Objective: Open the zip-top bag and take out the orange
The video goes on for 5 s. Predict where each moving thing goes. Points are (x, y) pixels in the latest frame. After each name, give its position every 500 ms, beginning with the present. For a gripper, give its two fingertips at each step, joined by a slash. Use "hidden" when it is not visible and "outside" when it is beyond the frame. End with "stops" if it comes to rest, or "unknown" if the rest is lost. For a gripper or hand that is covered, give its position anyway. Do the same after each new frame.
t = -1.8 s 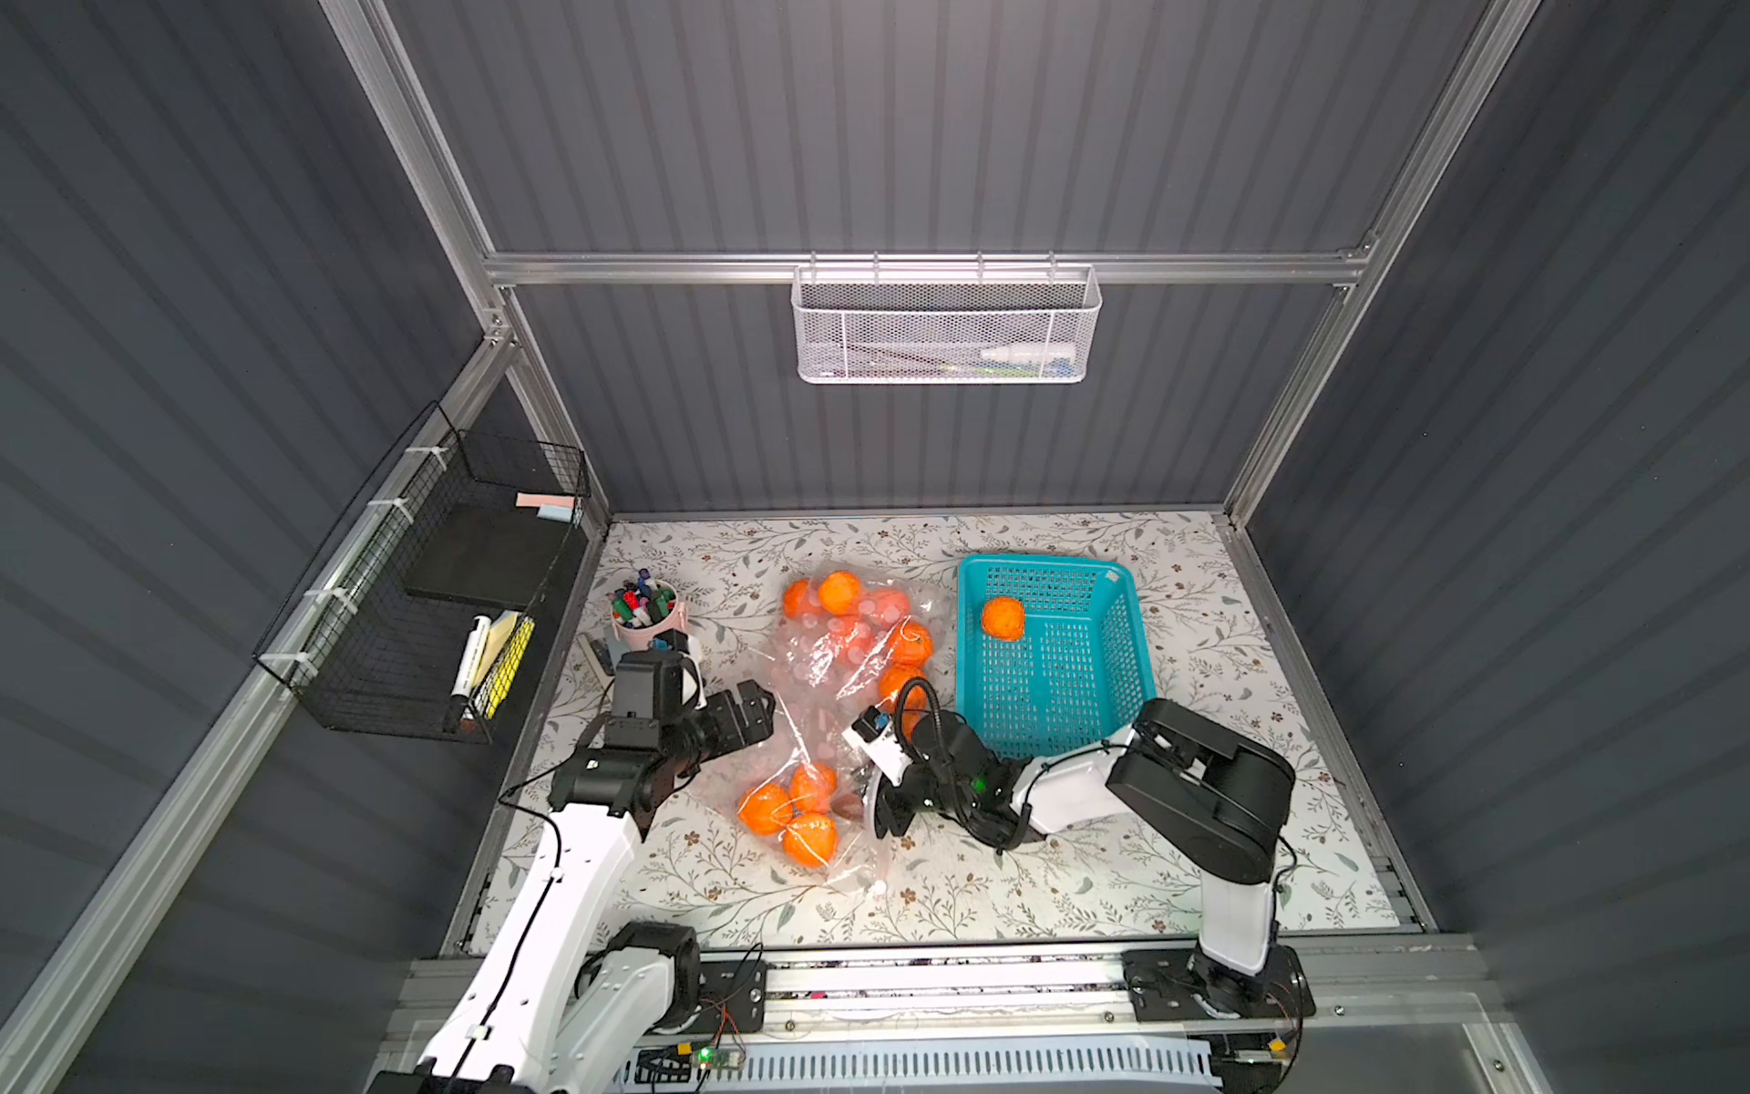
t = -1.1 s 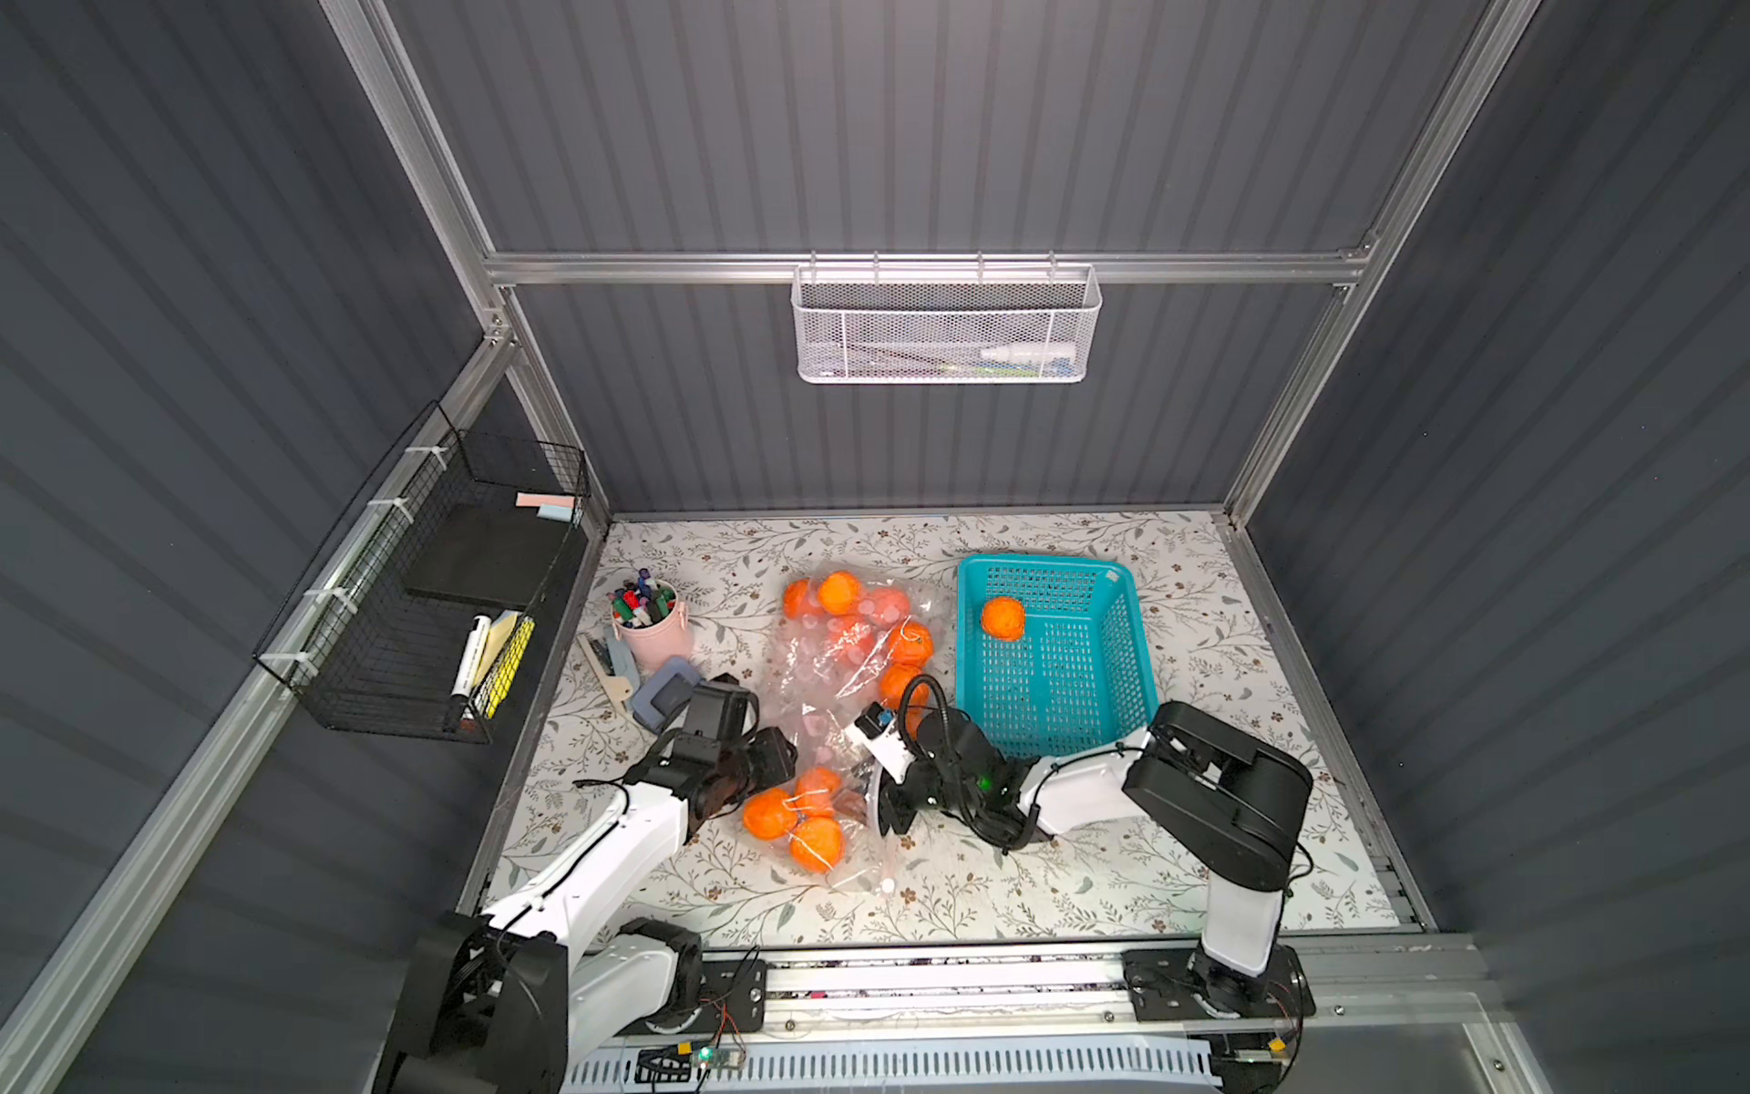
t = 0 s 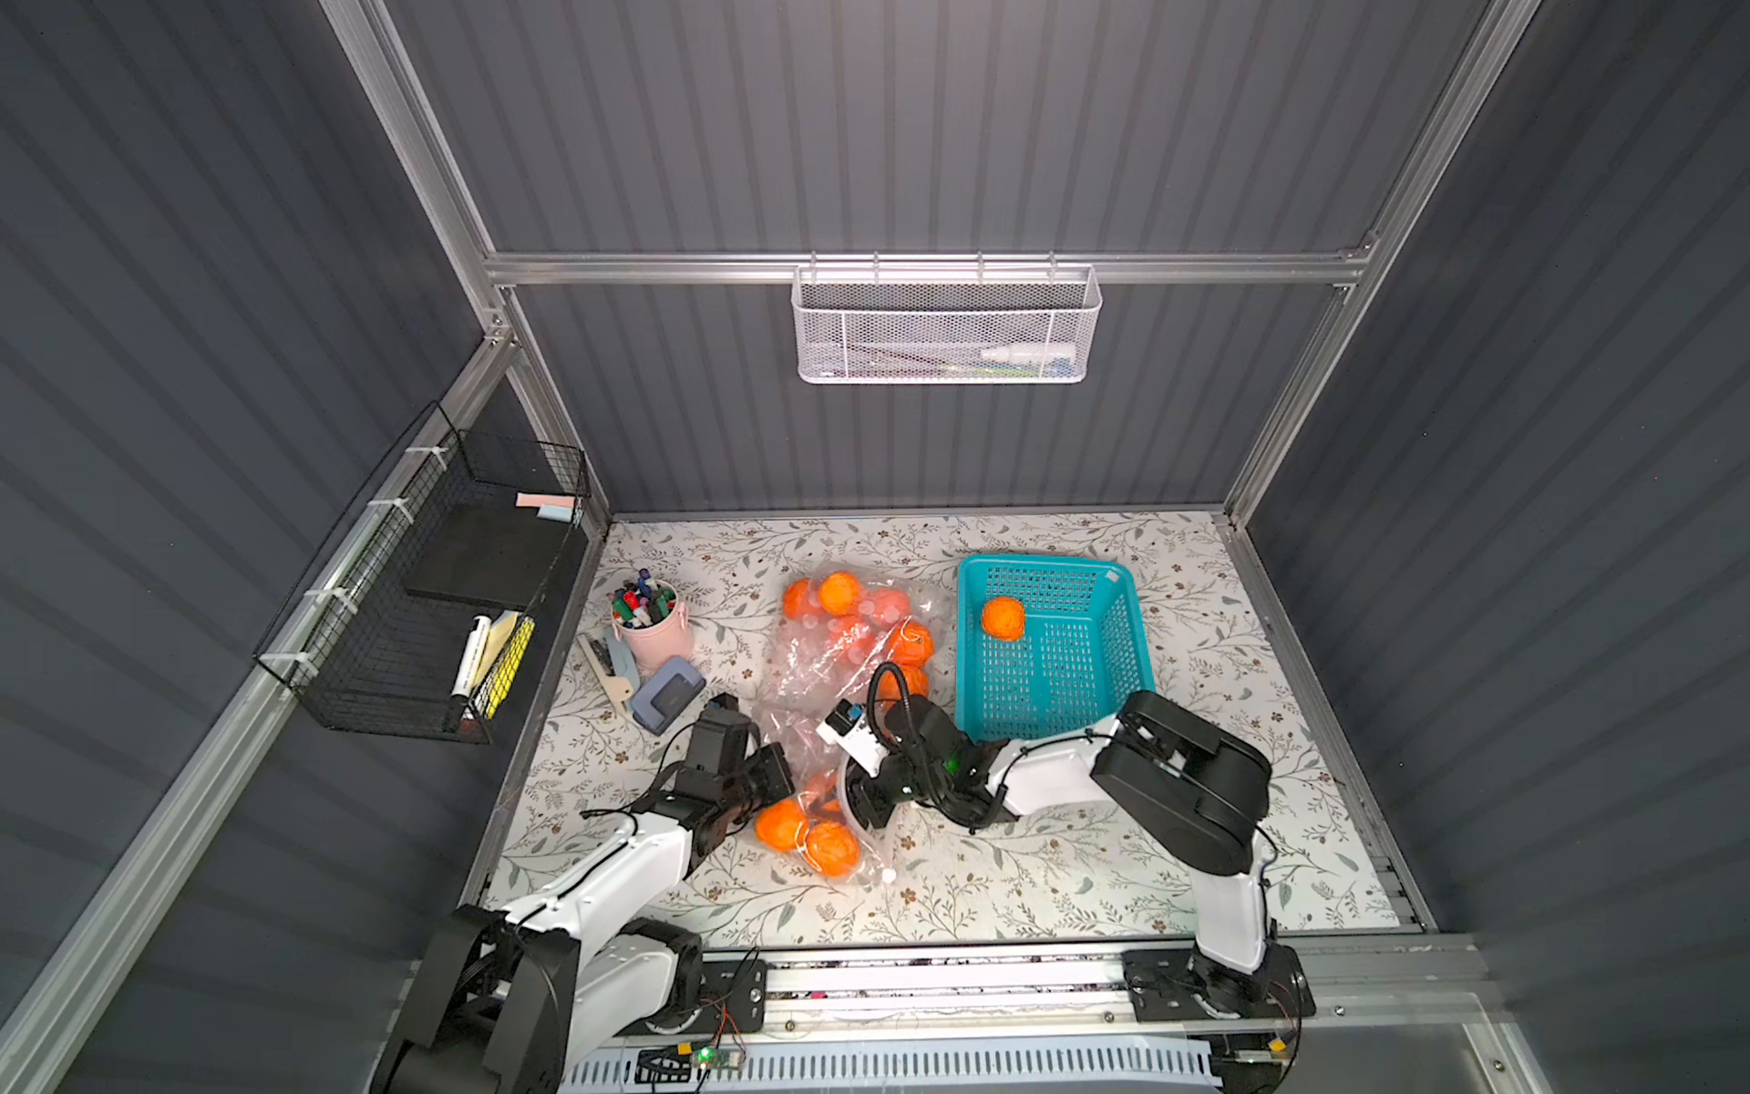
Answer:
clear zip-top bag: (823, 790) (866, 777) (835, 779) stops
orange: (826, 799) (881, 762) (892, 785) (914, 771) (1002, 657) (1034, 631) (1037, 616) stops
orange: (834, 851) (886, 821) (854, 825) (834, 831) stops
orange: (782, 826) (832, 812) (803, 812) stops
right gripper: (837, 782)/(853, 823) (889, 743)/(905, 787) (885, 769)/(897, 812) (901, 756)/(917, 796) (991, 645)/(1005, 680) (1023, 614)/(1037, 650) (1025, 596)/(1043, 632) (1017, 591)/(1045, 630) (995, 621)/(1024, 660) (939, 696)/(961, 731) (883, 771)/(897, 801)

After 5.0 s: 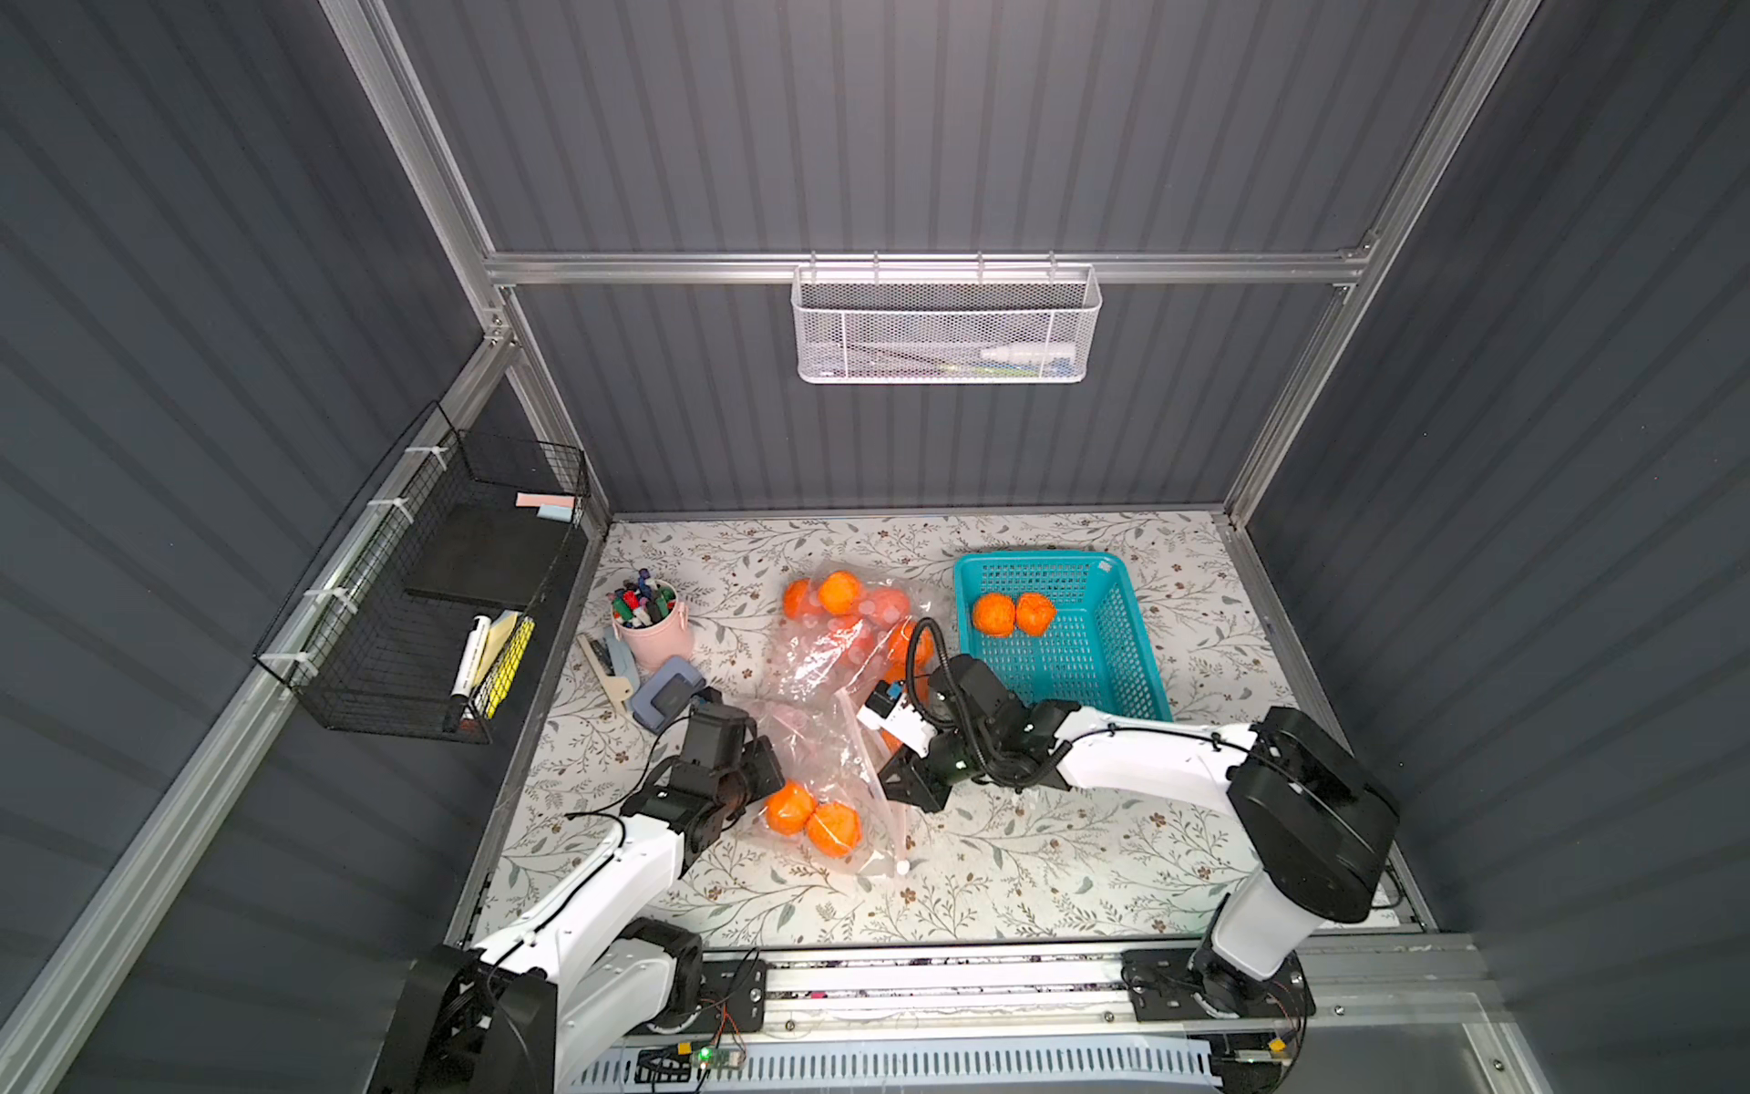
orange: (834, 831) (827, 837) (819, 842) (815, 845) (815, 845) (828, 859) (834, 867) (820, 872) (828, 870) (826, 874) (813, 882)
left gripper: (782, 774)/(776, 785) (782, 741)/(781, 762) (782, 709)/(785, 739) (779, 717)/(782, 752) (790, 760)/(776, 790) (782, 790)/(771, 812) stops
right gripper: (883, 771)/(897, 801) (871, 781)/(885, 817) (858, 790)/(874, 833) (850, 793)/(867, 840) (850, 790)/(867, 837) (842, 799)/(870, 840) (856, 826)/(856, 872) (828, 851)/(834, 900) (859, 818)/(859, 864) (846, 820)/(845, 863) (825, 852)/(832, 900)

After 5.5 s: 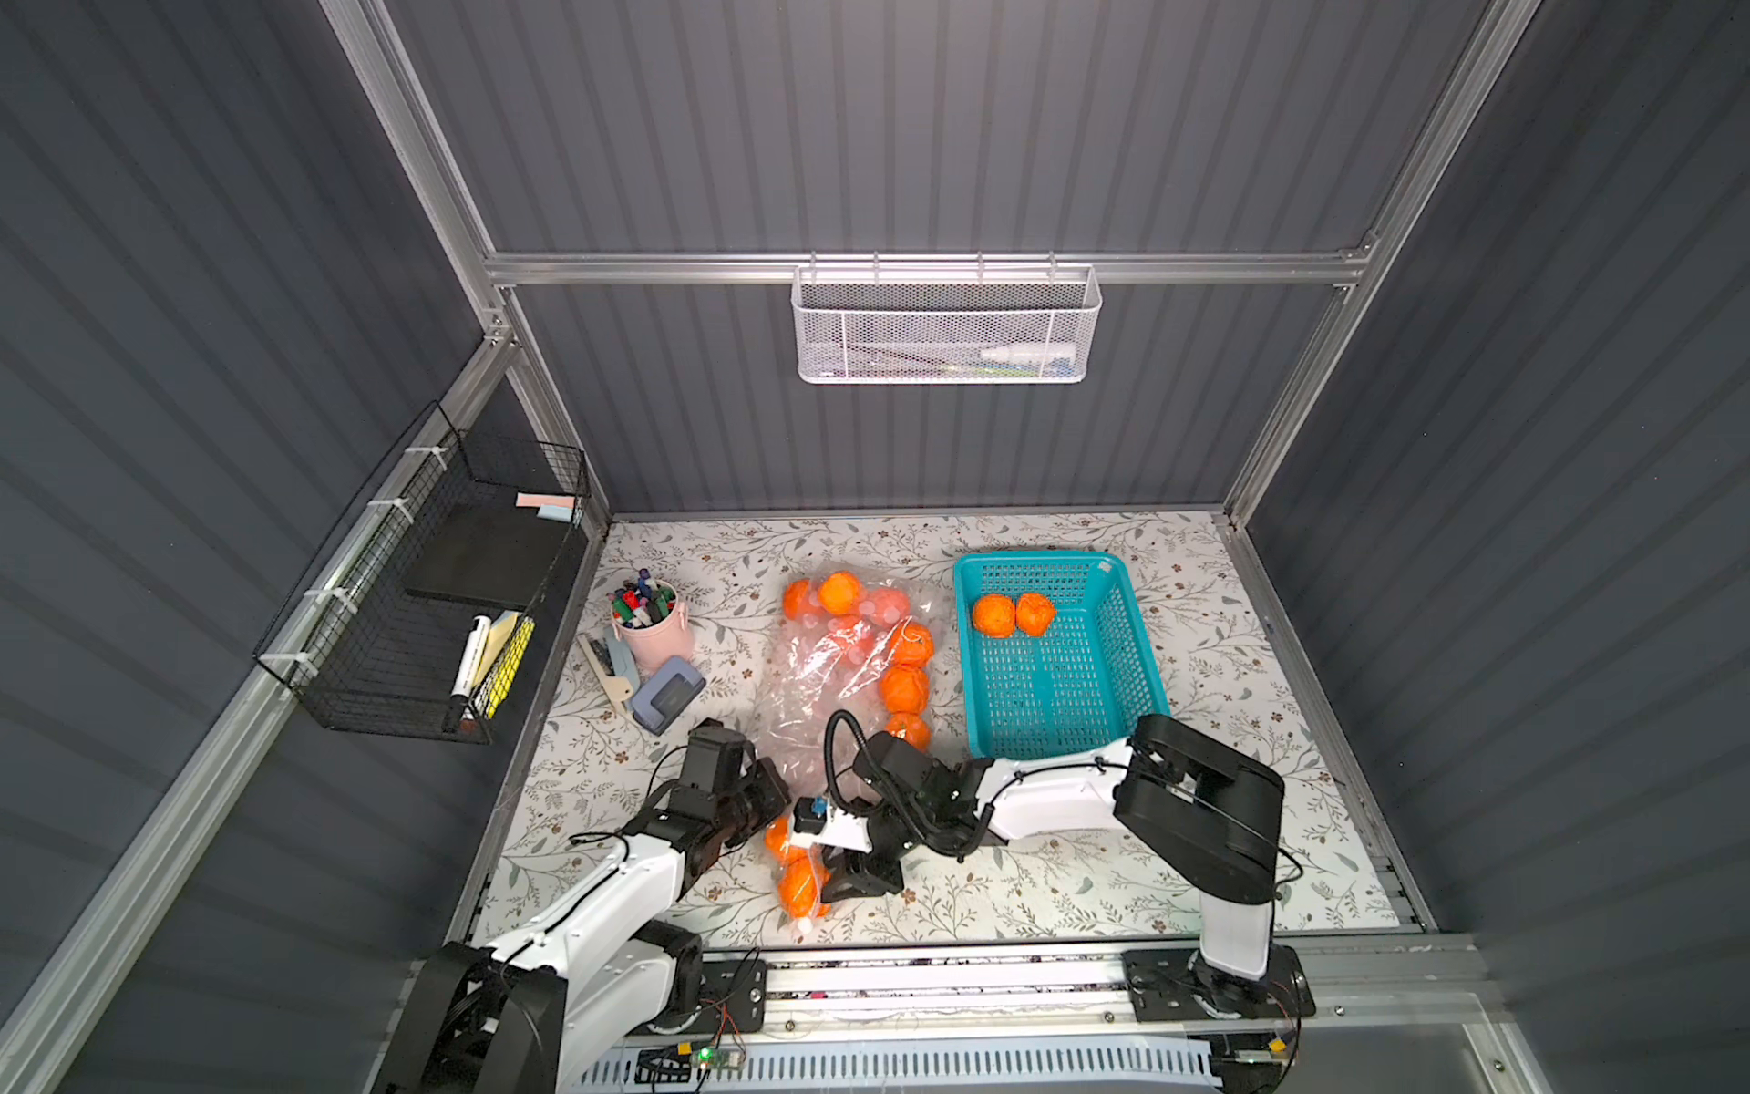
orange: (804, 889) (871, 794) (938, 699) (1001, 638) (1060, 617) (1078, 610) stops
right gripper: (804, 859)/(823, 900) (873, 768)/(888, 810) (942, 677)/(953, 721) (1003, 619)/(1010, 661) (1055, 598)/(1059, 637) (1065, 593)/(1067, 631) (1000, 664)/(1019, 700) (913, 752)/(945, 785) (841, 791)/(847, 826) (812, 817)/(834, 853) (822, 810)/(839, 848)

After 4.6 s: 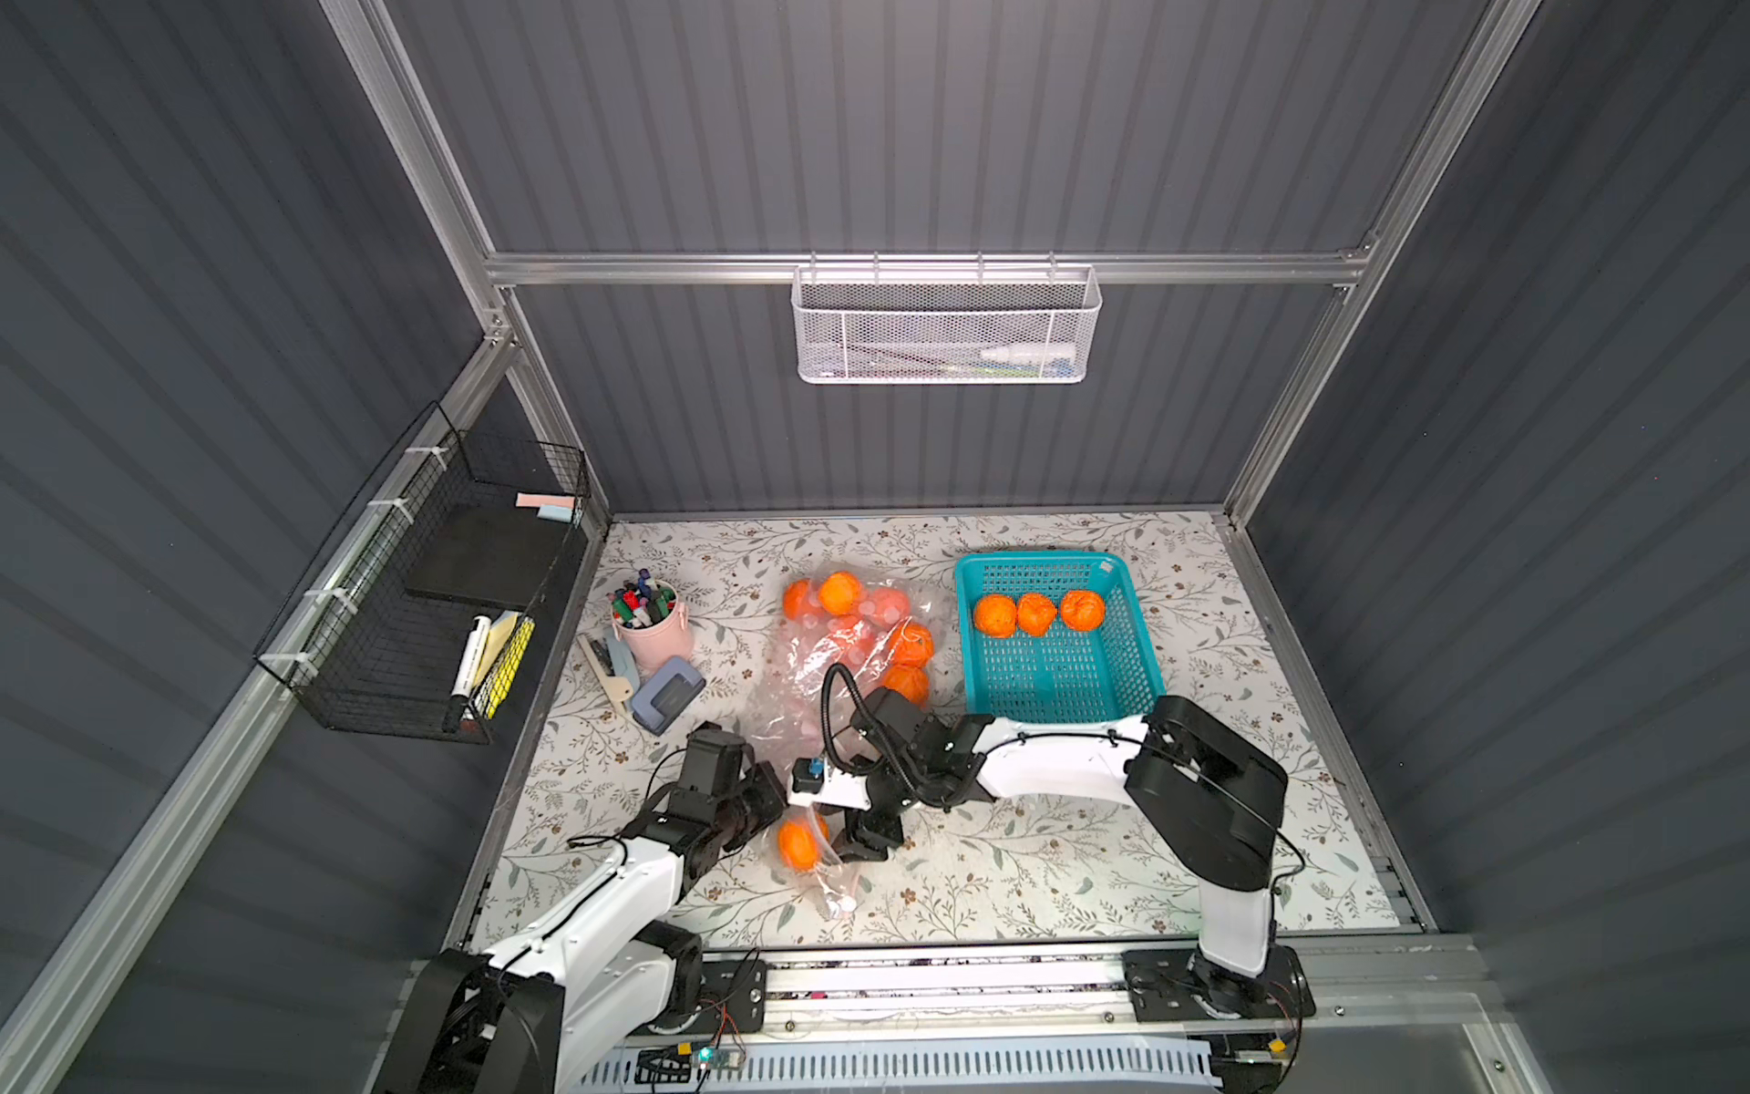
clear zip-top bag: (807, 801) (810, 796) (813, 791) (815, 789) (818, 797) (820, 801) (820, 801) (802, 776) (781, 771) stops
orange: (798, 845) (815, 831) (832, 818) (845, 797) (877, 742) (1005, 639) stops
left gripper: (787, 793)/(779, 807) (787, 795)/(779, 809) (787, 797)/(779, 811) (787, 799)/(779, 812) (785, 799)/(779, 812) (785, 798)/(779, 812) (785, 794)/(777, 808) (771, 760)/(761, 775) (762, 730)/(750, 757) (786, 669)/(781, 716) (802, 680)/(792, 728)
right gripper: (809, 820)/(834, 856) (824, 809)/(839, 847) (839, 797)/(845, 837) (851, 777)/(850, 818) (886, 722)/(880, 760) (1007, 625)/(1010, 660) (1000, 631)/(1000, 664) (999, 625)/(1000, 663) (998, 642)/(1010, 678) (936, 786)/(969, 818) (958, 765)/(975, 804)

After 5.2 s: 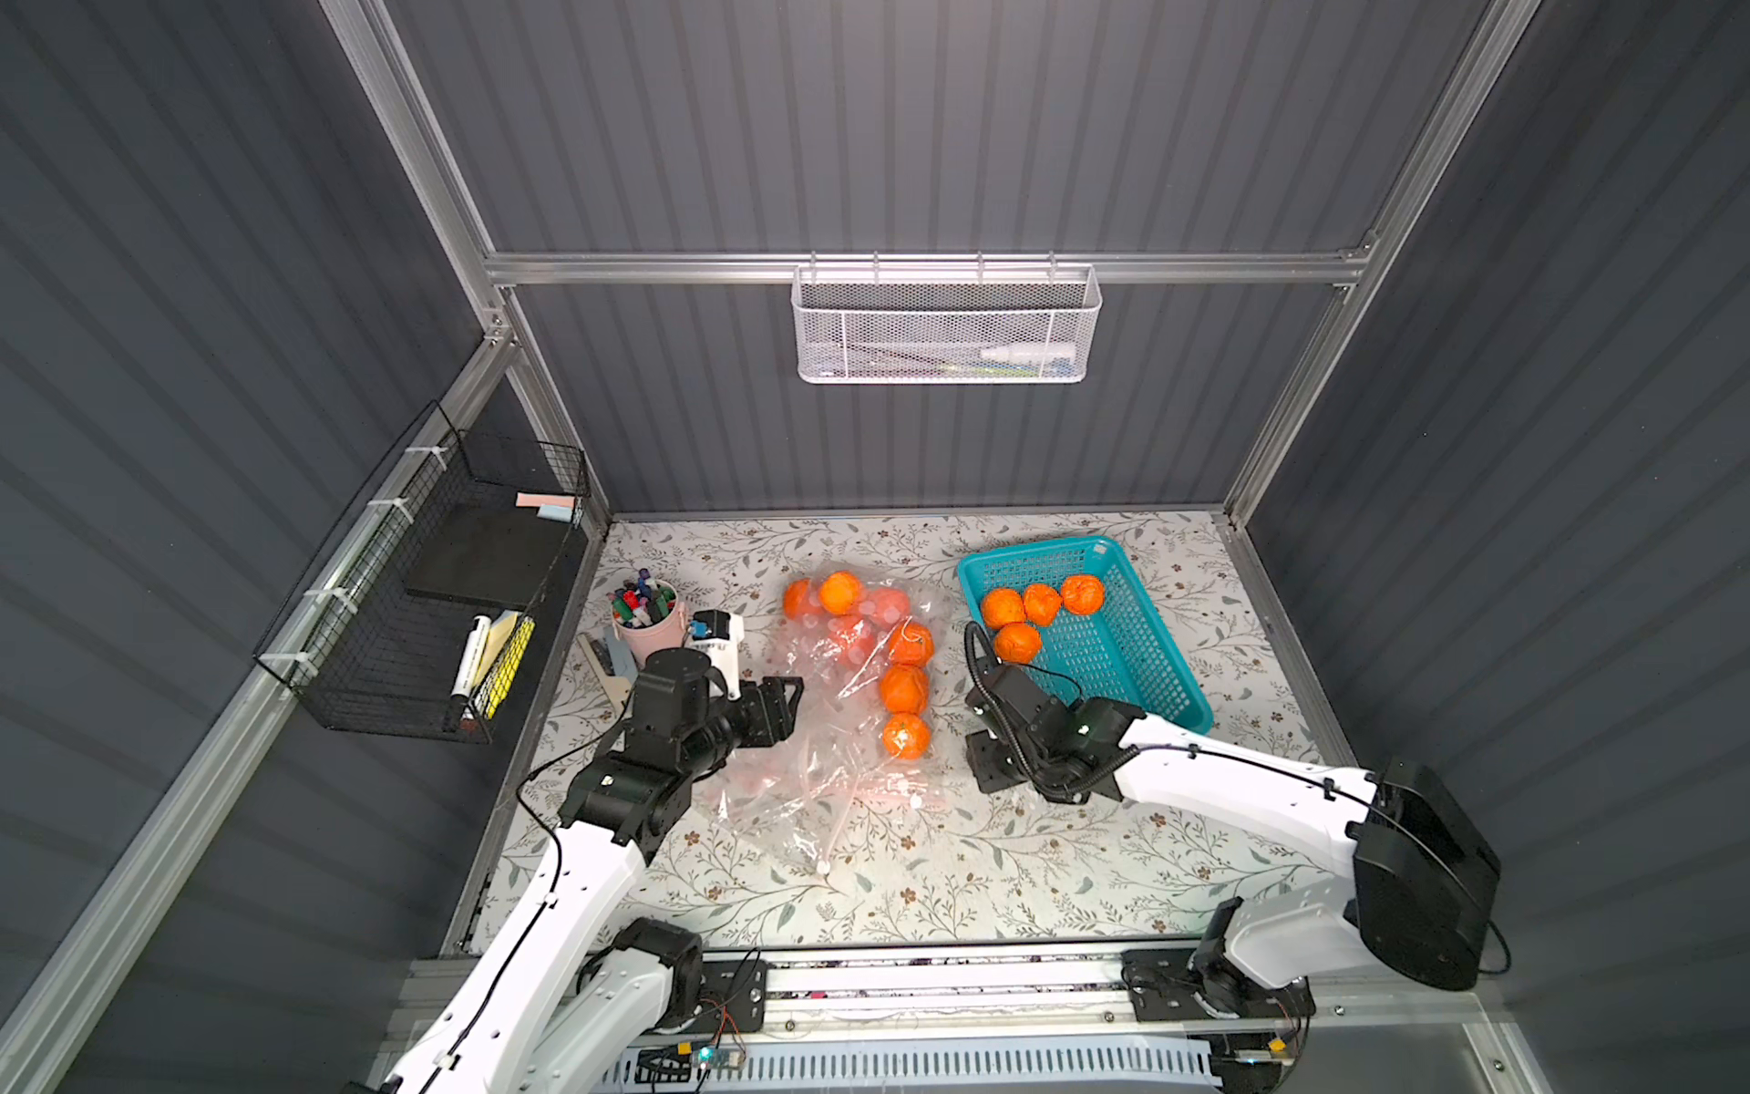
clear zip-top bag: (864, 700) (864, 700) (862, 700) (857, 688) (866, 664) (882, 662) (890, 663) stops
orange: (905, 736) (905, 736) (902, 736) (886, 725) (881, 697) (896, 694) (902, 692) stops
orange: (905, 689) (904, 689) (900, 690) (898, 686) (912, 674) (928, 676) stops
orange: (911, 643) (911, 643) (910, 643) (896, 633) (881, 616) (901, 635) stops
left gripper: (804, 681)/(793, 730) (805, 683)/(794, 732) (807, 684)/(796, 733) (818, 667)/(801, 717) (847, 650)/(809, 700) (881, 682)/(832, 726) (896, 684)/(863, 722) (894, 684)/(861, 722) (896, 686)/(866, 724) (905, 688)/(886, 710) (911, 689)/(900, 700)
right gripper: (968, 747)/(982, 788) (936, 756)/(944, 792) (911, 764)/(913, 796) (907, 747)/(911, 769) (903, 697)/(909, 709) (910, 684)/(915, 695) (912, 671)/(917, 682) (936, 714)/(971, 743) (920, 703)/(959, 724) (919, 691)/(938, 705) (922, 686)/(927, 697)

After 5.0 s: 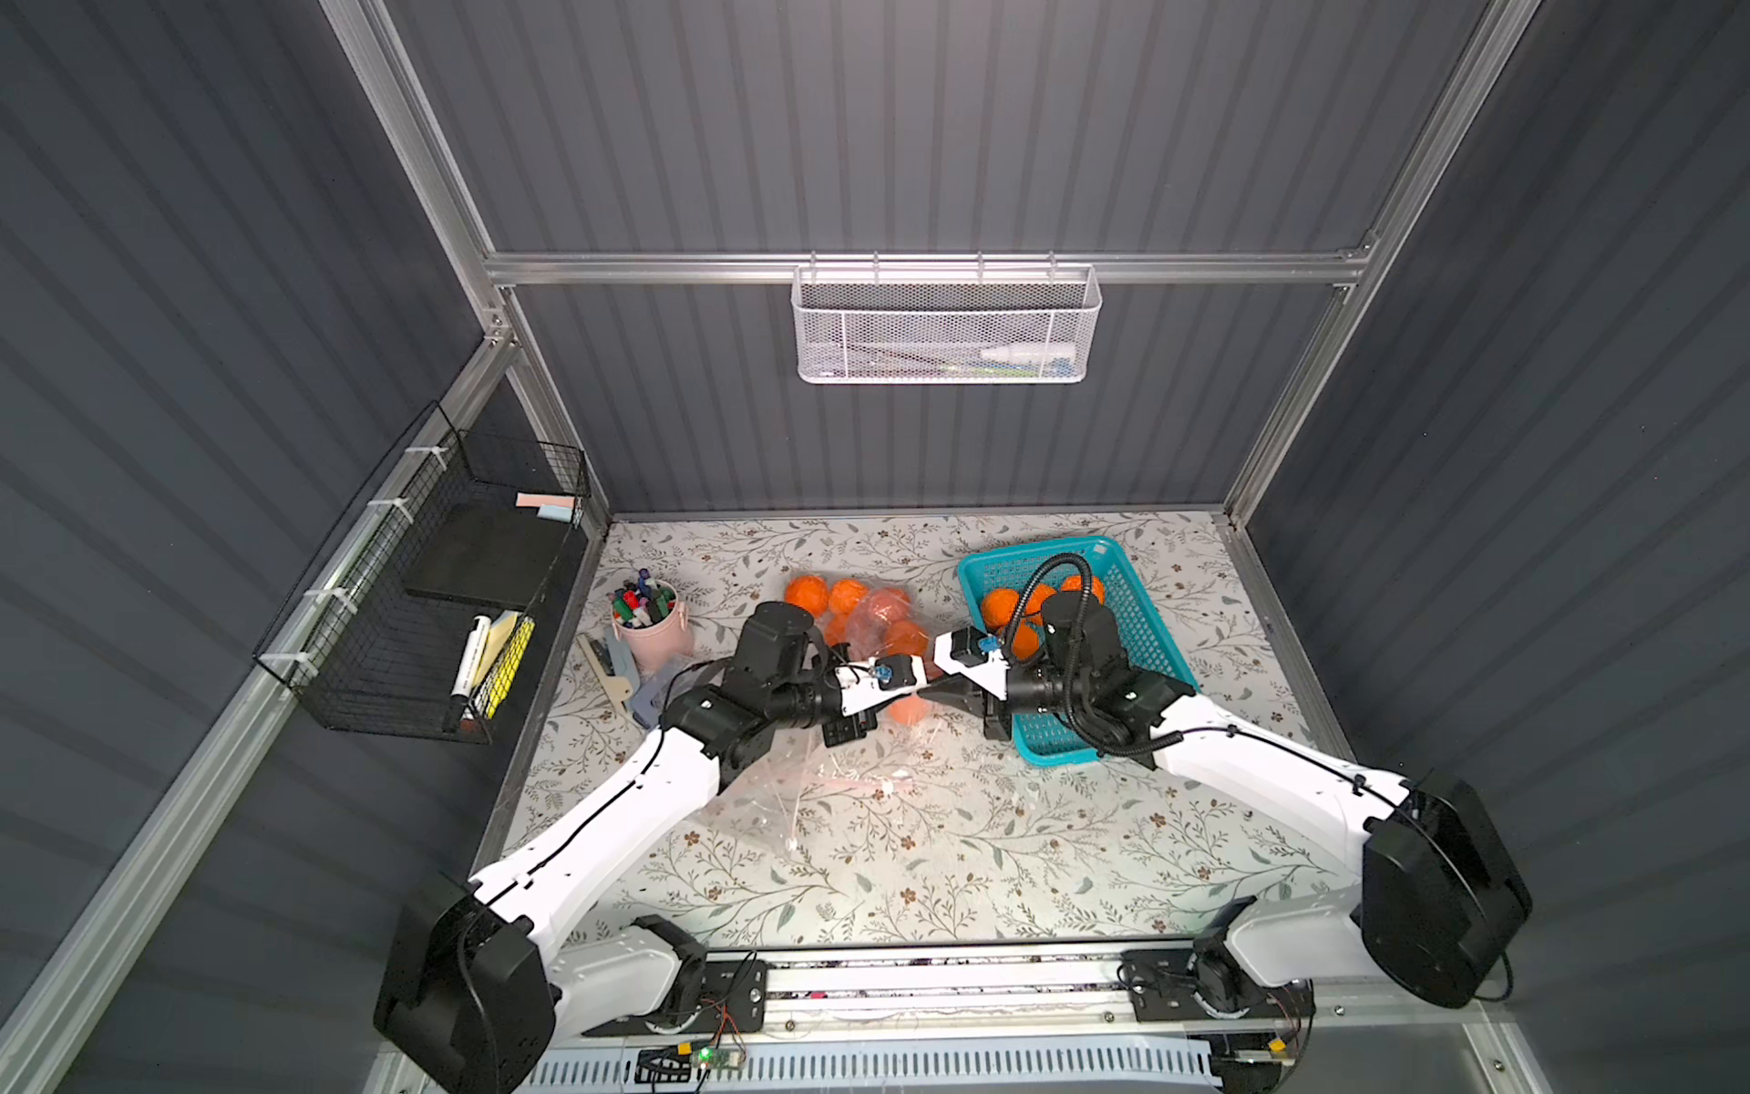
orange: (908, 703) (918, 690) (927, 677) (934, 671) (936, 674) (937, 677) (942, 676) (934, 691) stops
orange: (908, 643) (914, 659) (921, 675) (924, 685) (924, 690) (924, 696) (926, 700) stops
left gripper: (911, 689)/(900, 700) (898, 677)/(888, 689) (885, 665)/(876, 679) (869, 660)/(861, 674) (853, 666)/(845, 680) (841, 675)/(833, 689) (836, 685)/(828, 703) (889, 653)/(864, 676) (913, 644)/(880, 669) stops
right gripper: (922, 686)/(927, 697) (947, 656)/(953, 667) (973, 626)/(979, 637) (990, 607)/(995, 618) (993, 604)/(999, 615) (994, 602)/(1000, 613) (1003, 600)/(1009, 611) (997, 612)/(1002, 623) stops

